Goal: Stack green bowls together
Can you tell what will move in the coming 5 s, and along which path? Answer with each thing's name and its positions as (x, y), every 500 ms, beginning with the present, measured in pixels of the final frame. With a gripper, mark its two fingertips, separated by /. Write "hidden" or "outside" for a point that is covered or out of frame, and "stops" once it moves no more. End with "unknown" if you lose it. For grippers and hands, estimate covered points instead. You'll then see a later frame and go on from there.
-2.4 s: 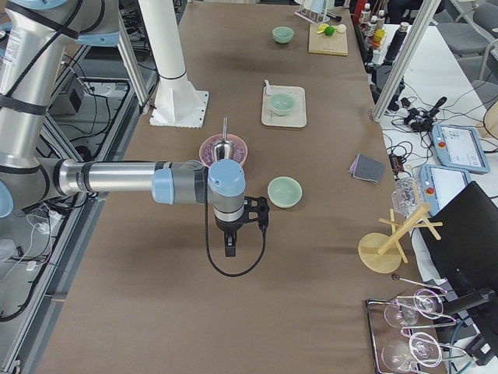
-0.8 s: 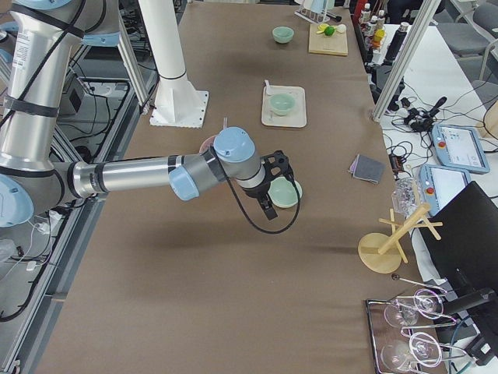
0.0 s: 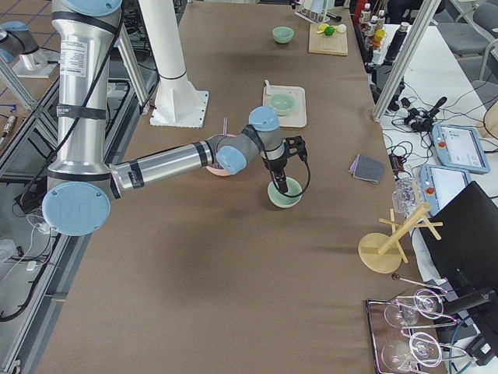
light green bowl: (283, 35) (283, 35) (283, 35) (283, 35) (285, 38) (288, 41) (290, 44) (290, 63) (287, 82) (283, 93) (282, 98)
robot's left gripper: (295, 0)/(292, 7) (292, 8)/(288, 14) (287, 19)/(284, 25) (283, 24)/(281, 28) (283, 27)/(282, 27) (287, 26)/(287, 26) (291, 33)/(291, 33) (292, 55)/(292, 55) (285, 73)/(285, 74) (282, 85)/(282, 86) (280, 88)/(280, 89)

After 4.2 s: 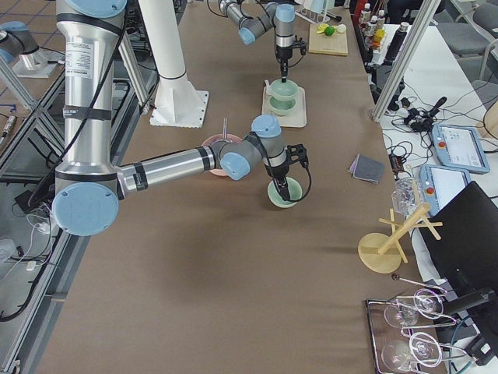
light green bowl: (284, 90) (283, 95) (282, 99) stops
robot's left gripper: (283, 80)/(283, 81) (281, 87)/(282, 87) (279, 89)/(279, 90) (279, 90)/(279, 90) (280, 90)/(280, 90) (281, 91)/(281, 91) (282, 93)/(282, 93) (284, 88)/(284, 94) (288, 68)/(288, 76) (299, 28)/(296, 36) (292, 6)/(288, 14)
robot's right gripper: (281, 181)/(287, 199) (281, 180)/(287, 199) (282, 180)/(287, 199) (282, 180)/(287, 199) (282, 180)/(287, 198) (282, 180)/(288, 198) (282, 180)/(288, 198) (282, 180)/(288, 198) (282, 181)/(288, 200) (287, 185)/(292, 204) (295, 191)/(298, 210)

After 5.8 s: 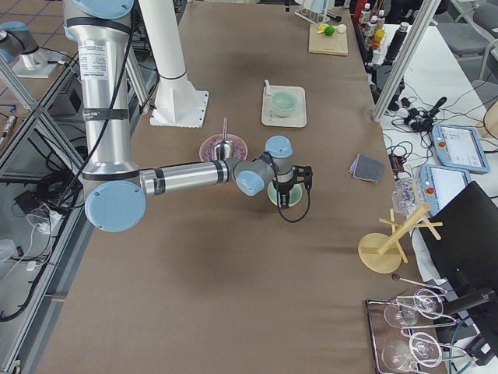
light green bowl: (285, 192) (285, 192) (289, 170) (294, 145) (295, 123) (289, 105) (285, 94) (284, 95) (284, 96) stops
robot's left gripper: (288, 2)/(285, 10) (288, 2)/(285, 10) (287, 2)/(284, 10) (285, 3)/(282, 11) (281, 3)/(278, 10) (278, 0)/(275, 6) stops
robot's right gripper: (286, 199)/(286, 207) (279, 203)/(279, 209) (280, 200)/(280, 201) (292, 169)/(292, 169) (296, 127)/(296, 128) (286, 105)/(286, 106) (283, 100)/(283, 100) (281, 100)/(281, 101) (281, 102)/(281, 103) stops

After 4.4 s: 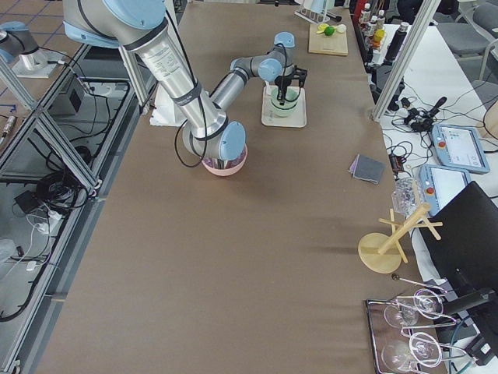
robot's right gripper: (282, 104)/(281, 105) (282, 105)/(282, 106) (282, 106)/(282, 107) (283, 107)/(283, 108) (285, 101)/(284, 110) (290, 99)/(289, 112) (300, 122)/(304, 136) (286, 163)/(291, 180) (263, 202)/(269, 223) (243, 224)/(248, 249) (235, 233)/(236, 260)

